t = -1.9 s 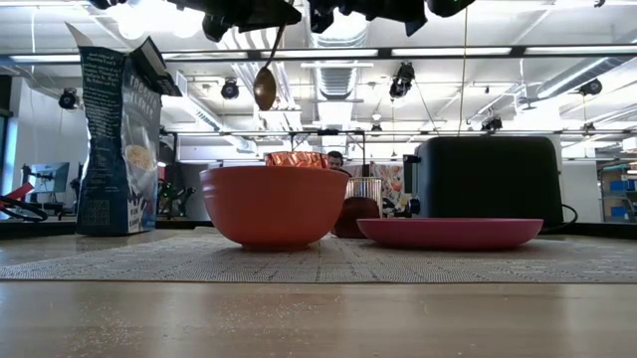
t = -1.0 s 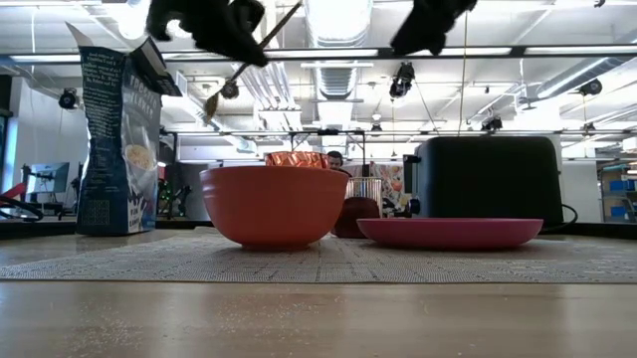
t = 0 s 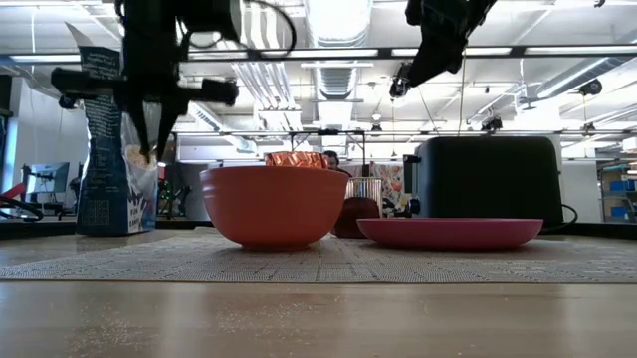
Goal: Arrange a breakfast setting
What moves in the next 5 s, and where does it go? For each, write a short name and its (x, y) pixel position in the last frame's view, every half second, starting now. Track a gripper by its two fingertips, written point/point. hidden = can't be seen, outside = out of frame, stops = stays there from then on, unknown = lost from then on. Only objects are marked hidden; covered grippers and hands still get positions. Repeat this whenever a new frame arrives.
gold spoon: (147, 149) (182, 169) (183, 183) (184, 197) (186, 210) (190, 216) (192, 229) (193, 239) stops
orange bowl: (275, 205) (275, 205) (275, 205) (275, 205) (275, 205) (276, 205) (278, 205) (281, 205) (288, 206) stops
robot's left gripper: (159, 162)/(156, 162) (180, 187)/(177, 187) (185, 209)/(183, 209) (187, 229)/(184, 230) (185, 229)/(182, 230) (190, 228)/(187, 229) (191, 245)/(189, 246) (194, 244)/(180, 246) (202, 214)/(182, 220) (193, 136)/(181, 138) (197, 166)/(191, 165)
robot's right gripper: (409, 73)/(410, 80) (409, 73)/(411, 80) (415, 77)/(416, 84) (431, 91)/(427, 96) (451, 102)/(449, 108) (449, 122)/(450, 128) (449, 125)/(450, 131) stops

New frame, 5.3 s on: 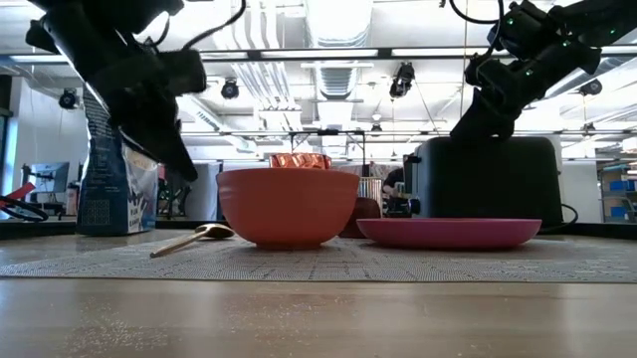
robot's left gripper: (196, 179)/(195, 176) (202, 185)/(208, 181) (202, 134)/(206, 128) (201, 133)/(204, 125) (197, 140)/(198, 132) (186, 165)/(190, 161) (189, 152)/(192, 147) (177, 128)/(179, 121) (168, 87)/(168, 77) (162, 73)/(162, 63) (163, 74)/(162, 64)

